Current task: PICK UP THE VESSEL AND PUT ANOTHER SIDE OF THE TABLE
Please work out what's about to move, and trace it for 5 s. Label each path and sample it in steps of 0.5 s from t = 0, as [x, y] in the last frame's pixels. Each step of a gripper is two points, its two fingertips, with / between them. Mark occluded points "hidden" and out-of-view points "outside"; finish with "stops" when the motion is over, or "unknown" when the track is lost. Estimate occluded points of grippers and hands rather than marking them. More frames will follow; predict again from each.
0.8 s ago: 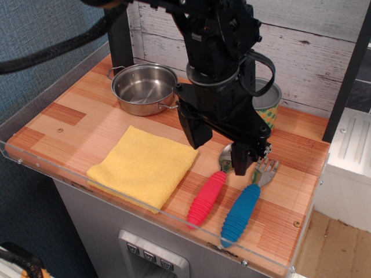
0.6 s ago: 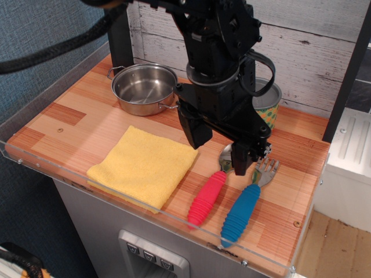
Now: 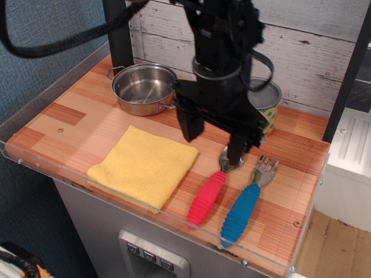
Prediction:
small steel pot: [145, 89] [145, 89] [145, 89] [145, 89] [145, 89] [145, 89] [143, 90] [142, 90] [135, 90] [138, 90] [145, 96]
black robot gripper: [192, 140]/[234, 164] [166, 111]/[208, 124] [153, 91]/[194, 96] [159, 85]/[198, 85] [162, 89]/[199, 87] [162, 93]/[196, 93] [164, 94]/[188, 95] [167, 95]/[179, 97] [160, 93]/[170, 96] [163, 92]/[173, 96] [173, 101]/[183, 106]

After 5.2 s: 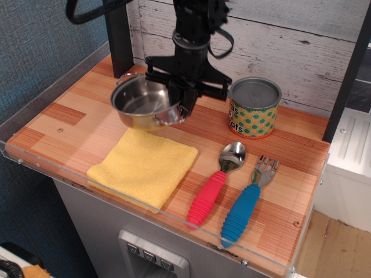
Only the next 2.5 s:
small steel pot: [146, 103] [147, 128] [145, 148] [144, 152] [146, 154] [148, 157]
black robot gripper: [176, 110]/[185, 115] [177, 140]/[187, 145] [173, 160]/[185, 166] [169, 161]/[186, 167] [165, 158]/[193, 166] [162, 155]/[199, 165]

